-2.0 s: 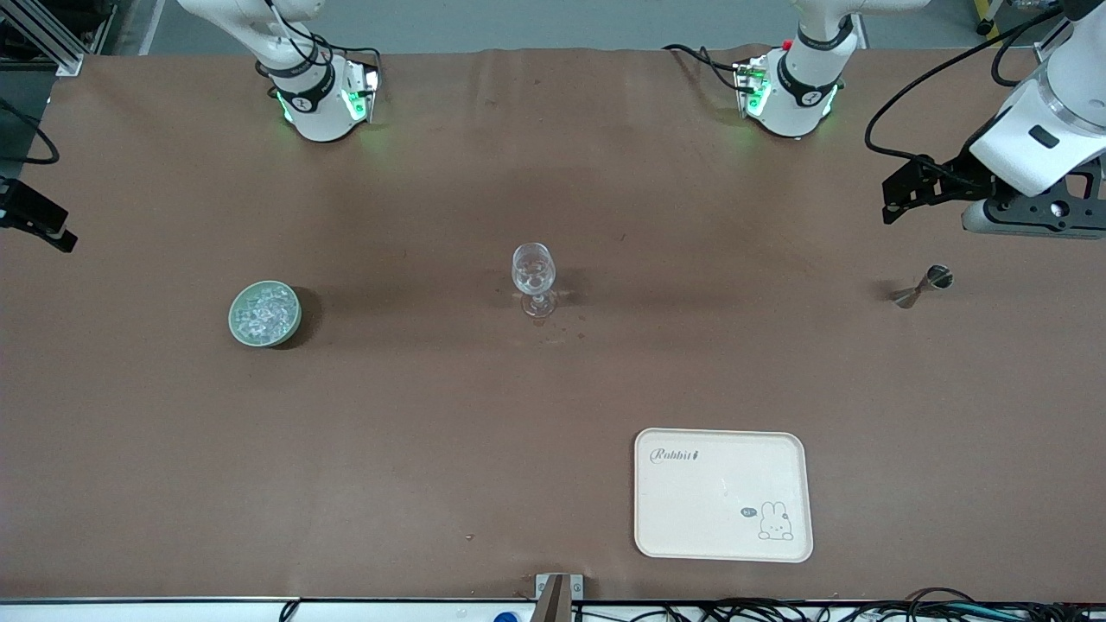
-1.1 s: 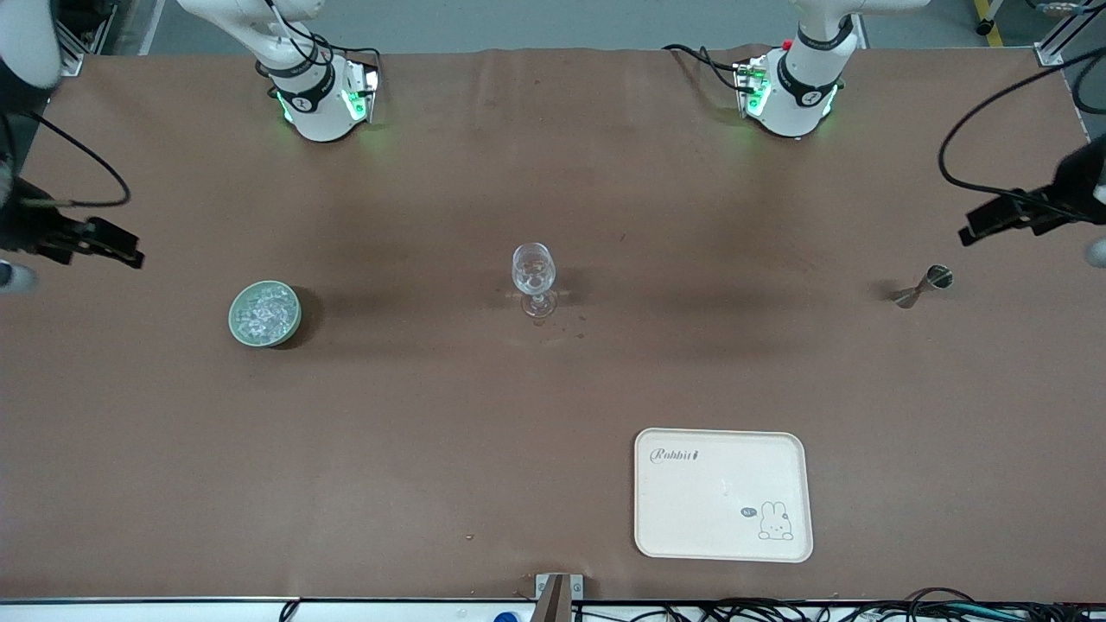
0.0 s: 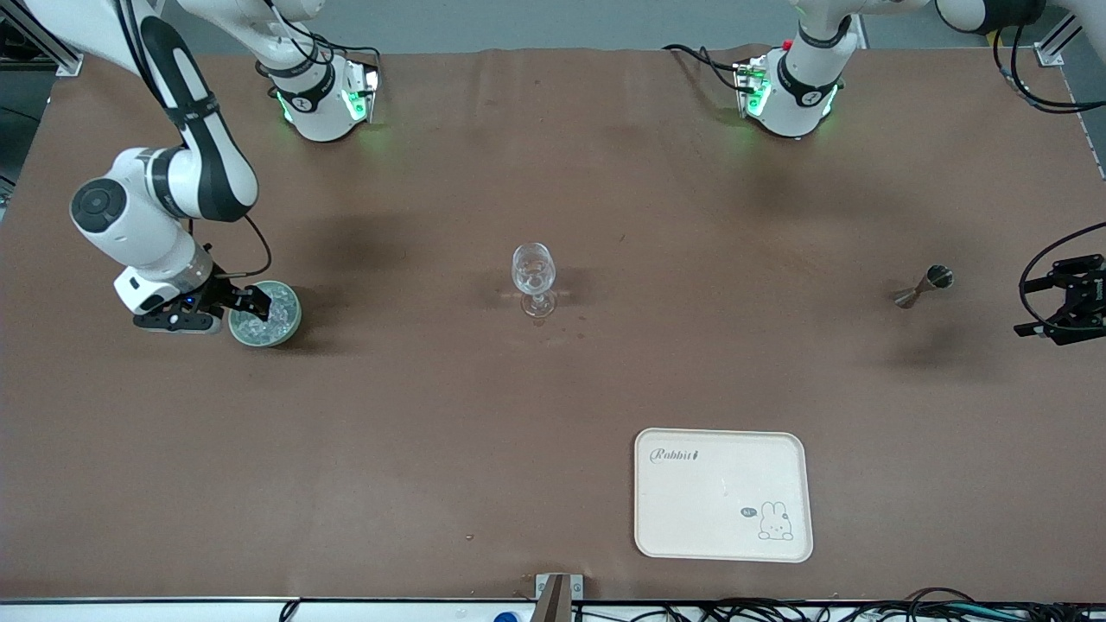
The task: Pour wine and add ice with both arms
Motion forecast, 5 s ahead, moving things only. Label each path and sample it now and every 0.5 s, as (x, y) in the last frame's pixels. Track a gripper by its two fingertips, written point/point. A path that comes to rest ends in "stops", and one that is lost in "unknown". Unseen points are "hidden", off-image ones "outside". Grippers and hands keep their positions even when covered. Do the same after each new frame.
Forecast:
metal jigger: (923, 287) (923, 287) (923, 287) (923, 287) (923, 287) (923, 287) (923, 286) (922, 283) (917, 282) (902, 283) (871, 275)
clear ice cube: (263, 314) (263, 314) (263, 314) (262, 314) (260, 313) (249, 315) (194, 308) (103, 273) (46, 240) stops
robot's left gripper: (1017, 330)/(1021, 290) (977, 323)/(981, 282) (949, 312)/(951, 271) (935, 312)/(931, 272) (924, 306)/(917, 267) (917, 304)/(911, 272) (919, 301)/(913, 274) (915, 292)/(913, 283) (912, 286)/(910, 277) (895, 292)/(894, 282) (855, 283)/(854, 272)
robot's right gripper: (217, 314)/(262, 315) (239, 315)/(269, 316) (246, 307)/(275, 308) (253, 308)/(272, 308) (258, 306)/(270, 306) (247, 309)/(260, 310) (198, 304)/(212, 304) (98, 259)/(117, 260) (41, 225)/(62, 227) stops

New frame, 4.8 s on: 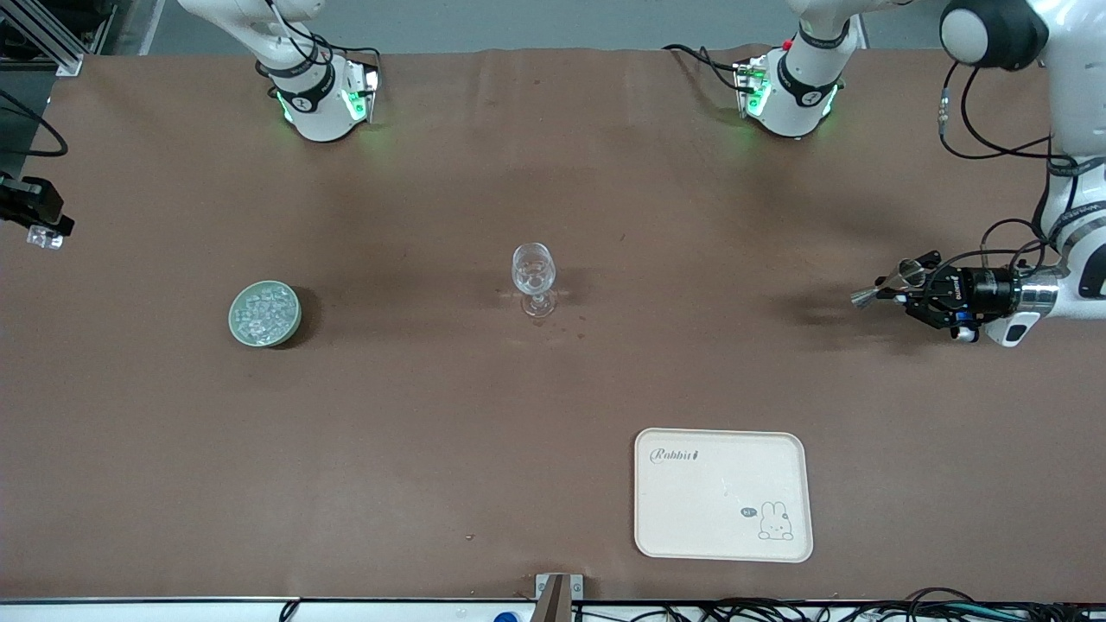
metal jigger: (890, 283) (847, 266) (782, 264) (700, 257) (622, 243) (585, 240) (573, 248) (561, 261) (553, 264) (548, 266) (566, 273)
clear ice cube: (45, 237) (48, 237) (50, 237) (50, 237) (50, 237) (53, 237) (58, 238) (59, 238) (59, 238) (59, 238) (116, 232)
robot's left gripper: (877, 292)/(876, 282) (837, 274)/(837, 263) (772, 272)/(774, 261) (689, 268)/(692, 256) (614, 259)/(618, 248) (583, 256)/(587, 246) (573, 266)/(577, 256) (564, 279)/(568, 268) (563, 283)/(567, 272) (558, 285)/(562, 275) (549, 267)/(553, 257)

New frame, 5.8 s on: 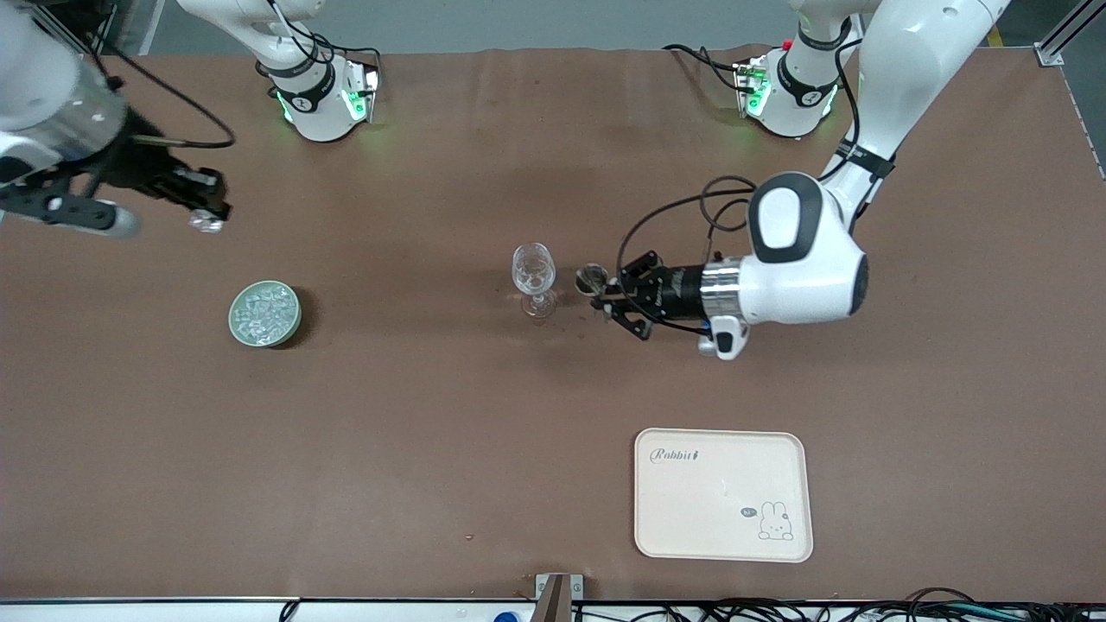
metal jigger: (594, 285) (653, 347) (711, 409) (745, 453) (745, 471) (745, 483) (749, 485) (759, 489) (762, 482) stops
clear ice cube: (207, 221) (329, 237) (452, 252) (528, 263) (539, 268) (543, 271) (544, 273) (538, 276) stops
robot's left gripper: (593, 303)/(596, 291) (678, 367)/(677, 355) (724, 431)/(721, 418) (741, 467)/(736, 455) (740, 481)/(734, 469) (739, 493)/(733, 482) (744, 493)/(738, 483) (755, 498)/(748, 487) (757, 491)/(749, 479) (774, 500)/(751, 464) (807, 496)/(782, 446)
robot's right gripper: (205, 210)/(223, 213) (380, 233)/(396, 237) (476, 253)/(490, 257) (509, 250)/(523, 254) (515, 254)/(529, 258) (521, 257)/(535, 261) (522, 256)/(537, 260) (515, 254)/(544, 261) (472, 247)/(525, 263) (291, 244)/(354, 268) (88, 245)/(158, 267)

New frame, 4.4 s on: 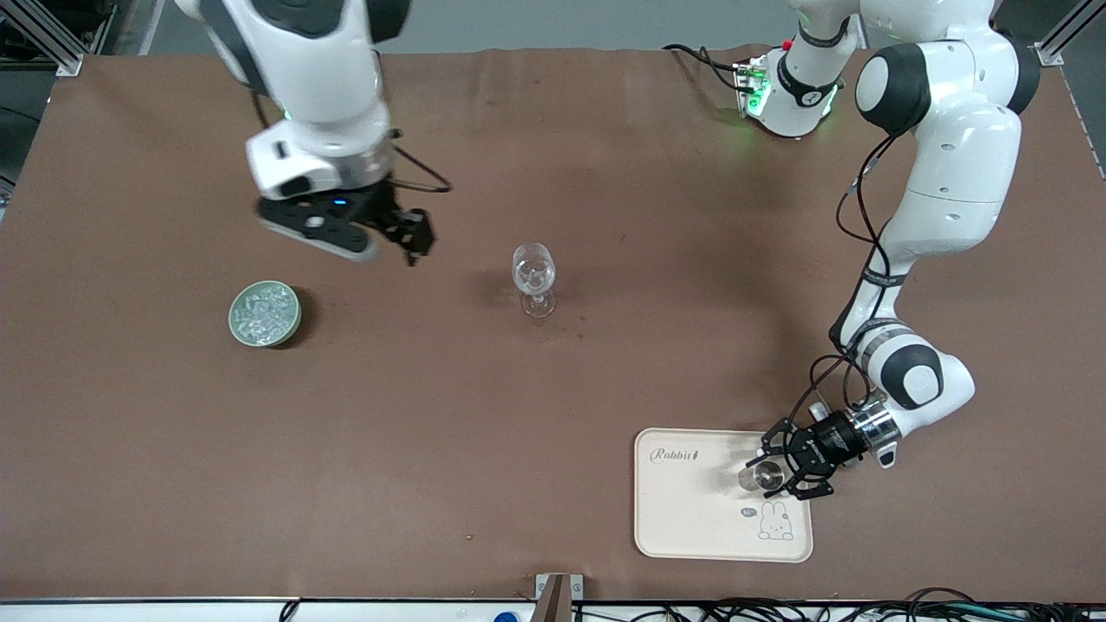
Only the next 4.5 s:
robot's left gripper: (766, 496)/(749, 468) (801, 499)/(774, 451) (824, 481)/(810, 430) (868, 482)/(862, 433) (912, 437)/(938, 411) (927, 380)/(978, 369) (899, 302)/(963, 302) (889, 252)/(958, 255) (883, 234)/(954, 238) unknown
robot's right gripper: (349, 238)/(410, 260) (144, 252)/(212, 275) (0, 222)/(74, 240) outside/(54, 242) outside/(69, 244) stops

